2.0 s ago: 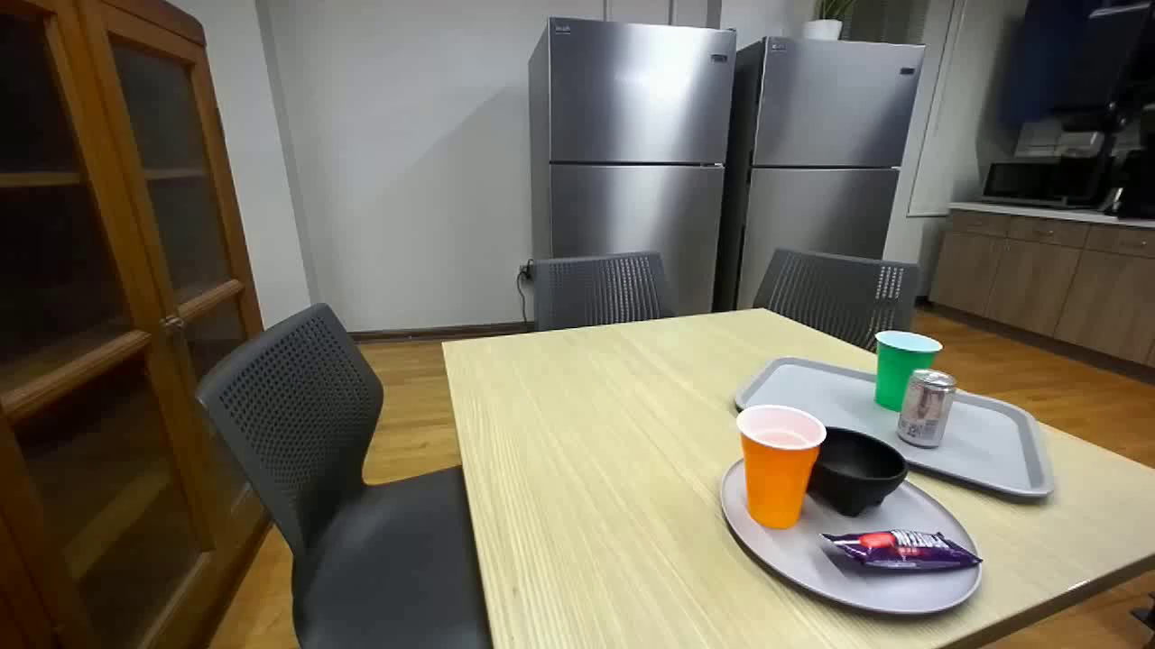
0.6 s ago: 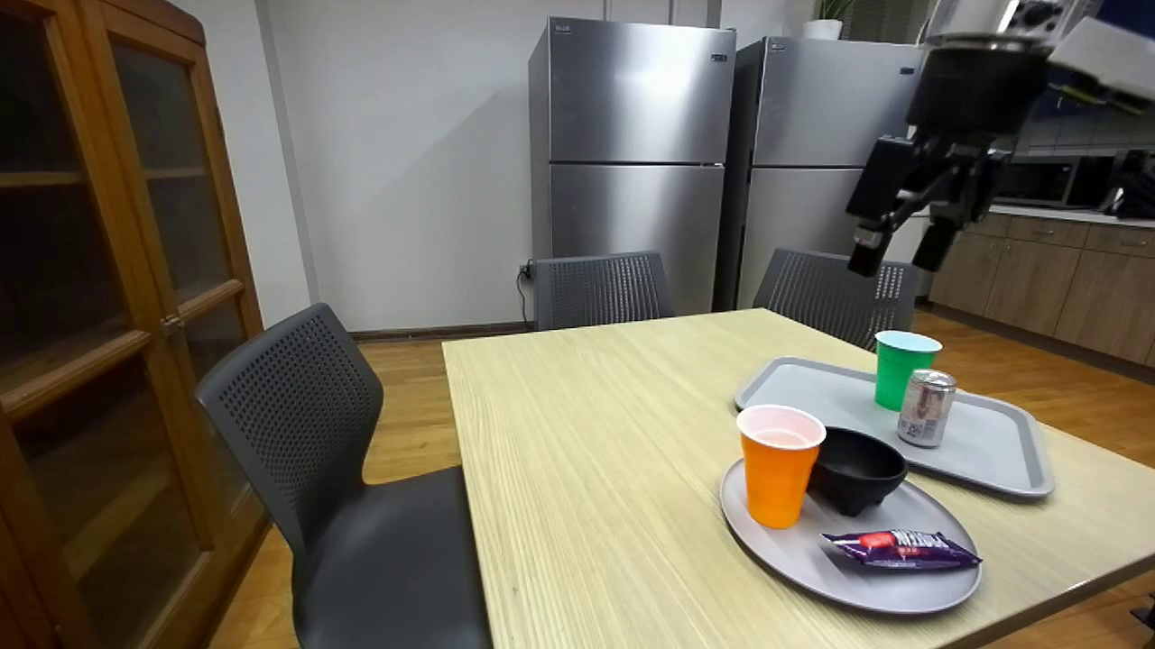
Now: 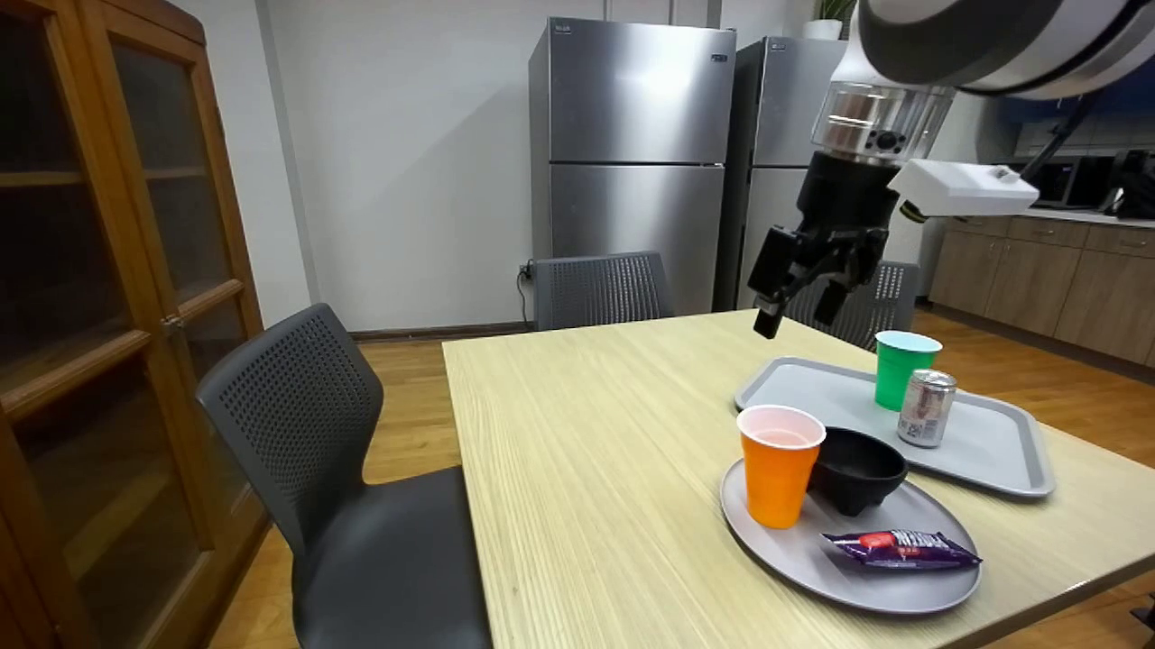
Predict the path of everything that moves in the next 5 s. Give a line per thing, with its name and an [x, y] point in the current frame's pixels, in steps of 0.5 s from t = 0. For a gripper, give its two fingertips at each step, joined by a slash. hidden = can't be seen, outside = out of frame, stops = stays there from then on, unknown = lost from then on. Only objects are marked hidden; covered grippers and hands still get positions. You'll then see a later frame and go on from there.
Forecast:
orange plastic cup: [780, 465] [780, 465] [780, 465] [780, 465] [780, 465] [779, 465] [777, 464] [771, 457] [757, 437] [721, 427] [661, 427]
gripper: [819, 320]/[768, 334] [781, 357]/[731, 372] [760, 396]/[707, 413] [768, 427]/[710, 442] [770, 439]/[712, 454] [758, 445]/[719, 455] [742, 450]/[737, 451] [748, 438]/[745, 439] [740, 416]/[736, 417] [699, 403]/[696, 405] [632, 407]/[629, 409]

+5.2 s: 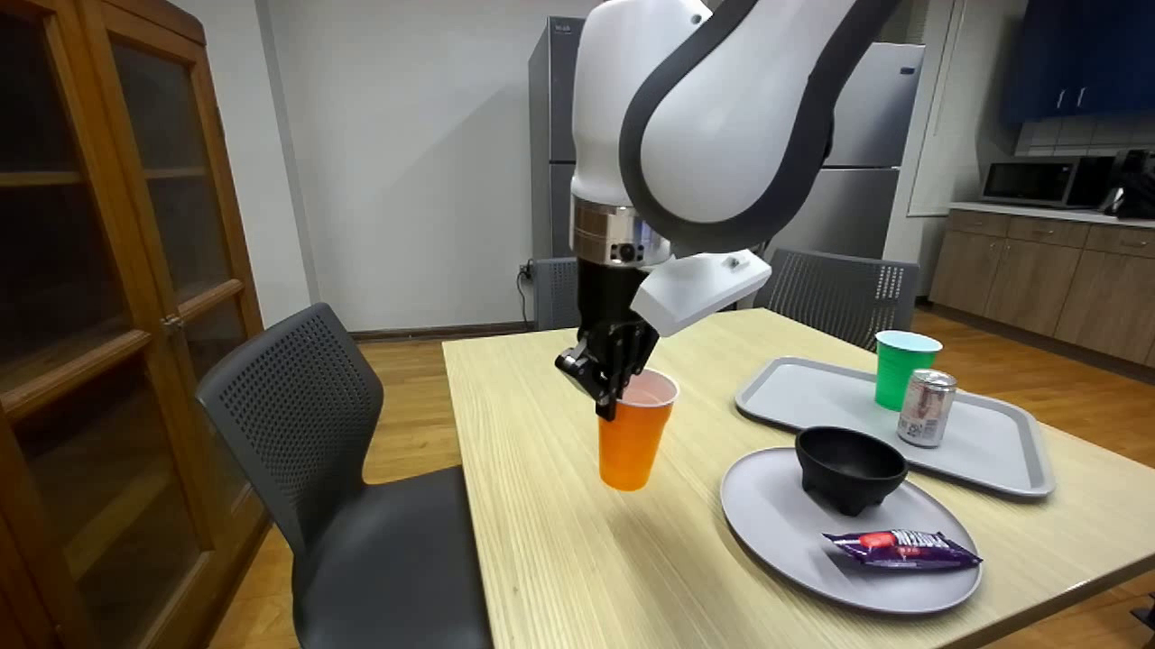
orange plastic cup: [635, 427] [605, 461] [594, 471] stops
gripper: [608, 413]/[606, 415] [575, 448]/[573, 451] [568, 462]/[564, 466] [582, 442]/[551, 472] [601, 367]/[549, 409] [651, 315]/[596, 348] [721, 311]/[661, 328] [803, 320]/[740, 332] [823, 325]/[760, 335] [827, 347]/[763, 357] [829, 391]/[766, 403]

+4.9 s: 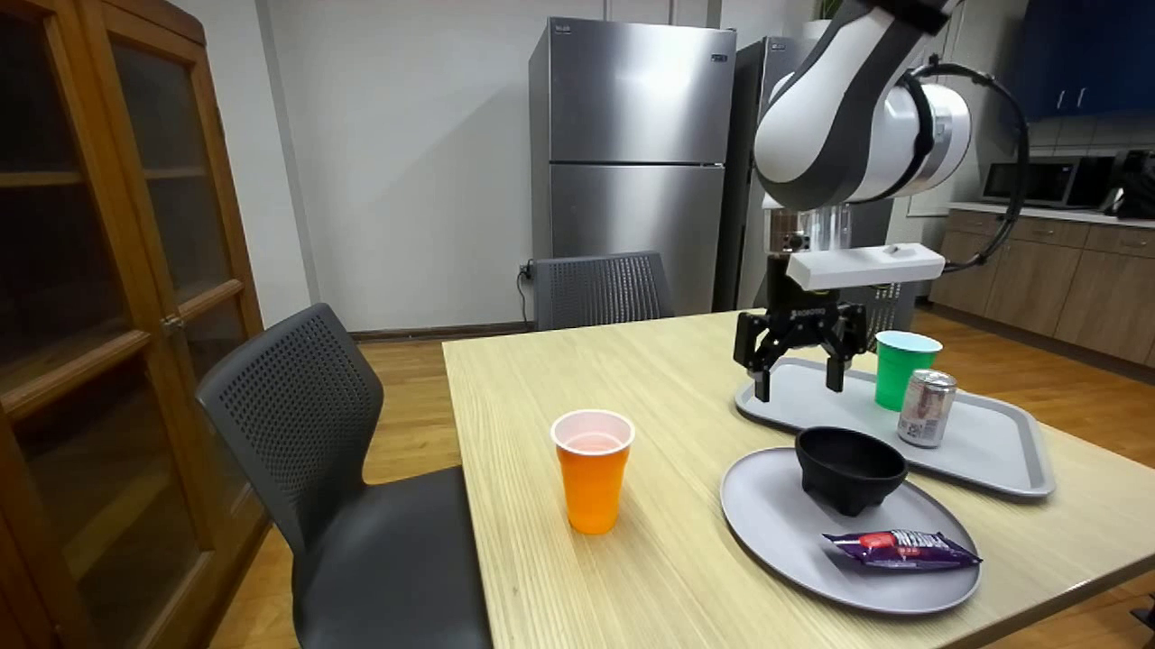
black bowl: [850, 469] [850, 469] [850, 469] [850, 469] [848, 468] [841, 464] [837, 456] [814, 441] [783, 423] [754, 411] [730, 413]
gripper: [830, 388]/[766, 399] [823, 414]/[759, 423] [827, 437]/[764, 447] [832, 452]/[769, 463] [819, 462]/[780, 469] [800, 463]/[794, 464] [796, 456]/[790, 457] [780, 439]/[775, 440] [749, 418]/[744, 420] [719, 416]/[714, 418] [695, 415]/[691, 417]

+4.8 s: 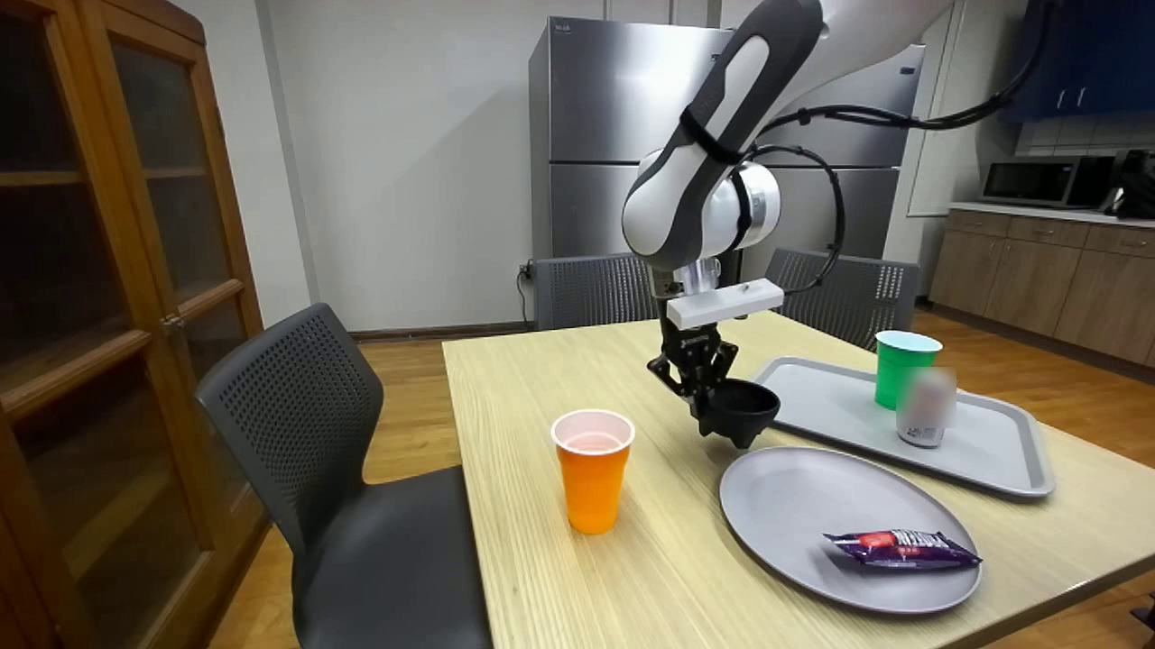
black bowl: [736, 411] [721, 416] stops
gripper: [704, 415]/[699, 417] [687, 419]/[683, 421] [686, 421]/[674, 425] [697, 401]/[655, 413] [722, 380]/[667, 393] [763, 384]/[702, 395] [807, 394]/[737, 404] [821, 396]/[750, 405] [842, 410]/[767, 416] [892, 456]/[804, 449] [919, 489]/[826, 467]

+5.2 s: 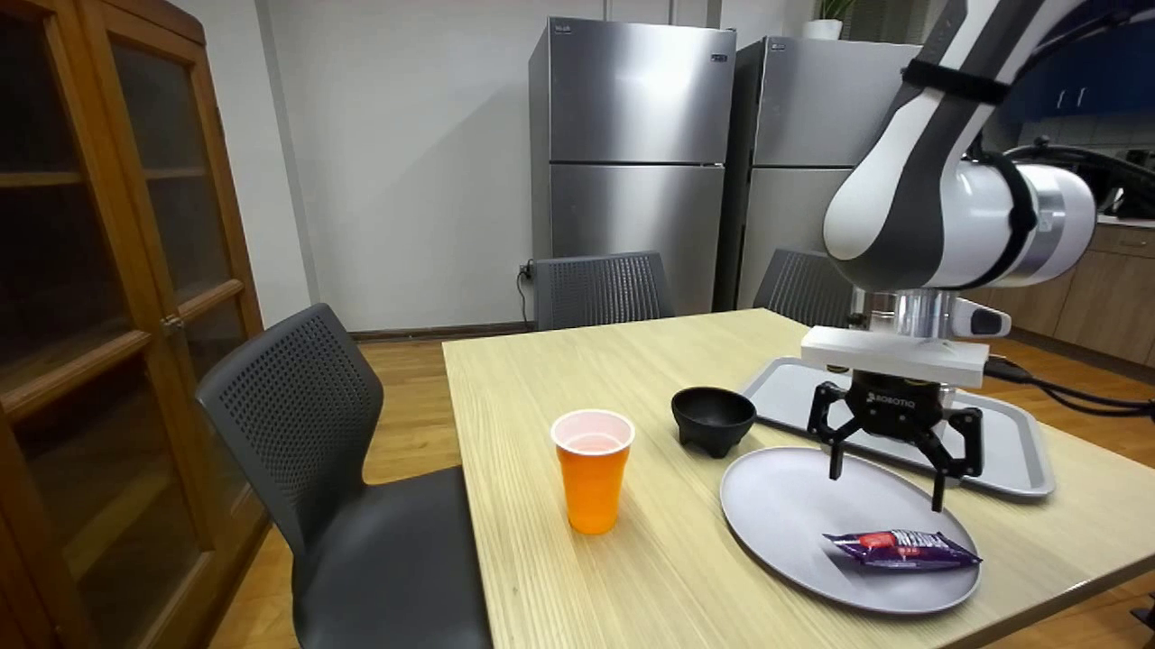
purple protein bar: [902, 550] [902, 550] [902, 550] [902, 550] [902, 550] [900, 549] [890, 543] [878, 537] [834, 526] [788, 524] [732, 554]
gripper: [934, 505]/[839, 479] [962, 535]/[863, 501] [967, 551]/[869, 514] [960, 562]/[864, 523] [949, 561]/[856, 522] [936, 562]/[855, 526] [905, 558]/[876, 545] [887, 541]/[874, 535] [859, 514]/[845, 509] [800, 528]/[786, 523] [742, 555]/[727, 551]

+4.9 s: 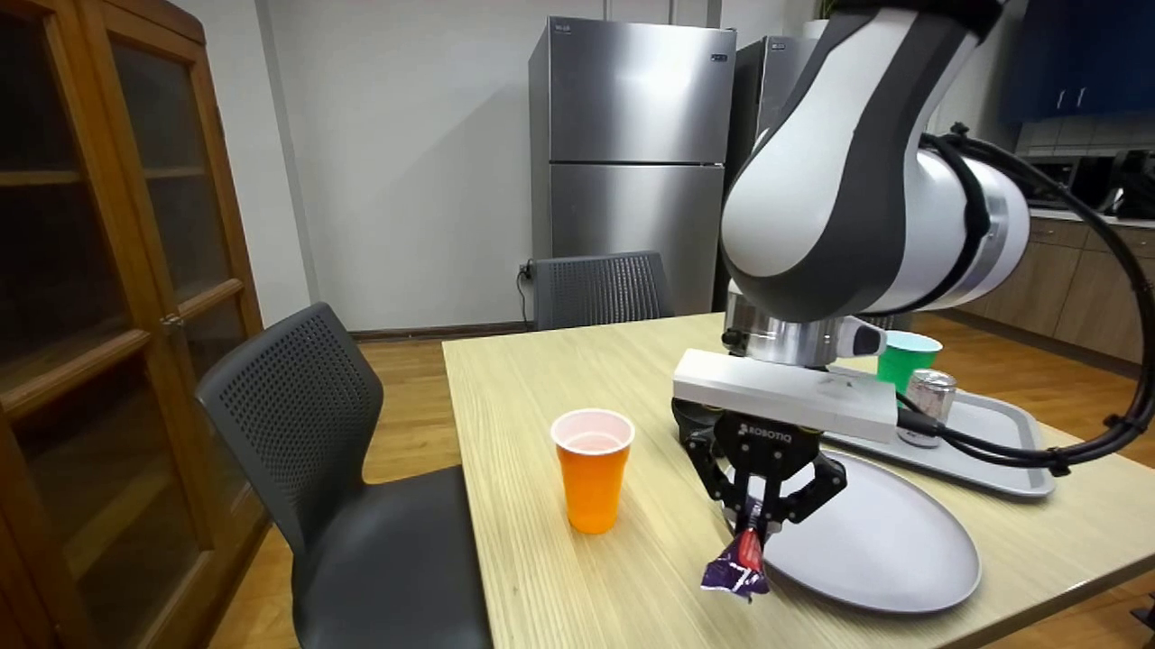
purple protein bar: [745, 546] [697, 577] [670, 600] [658, 612] stops
gripper: [757, 549]/[741, 544] [709, 570]/[693, 566] [681, 592]/[665, 590] [669, 605]/[653, 603] [692, 593]/[623, 585] [729, 551]/[625, 549] [767, 476]/[668, 475] [820, 422]/[726, 415] [885, 403]/[794, 393] [936, 392]/[846, 383] [958, 392]/[869, 384]

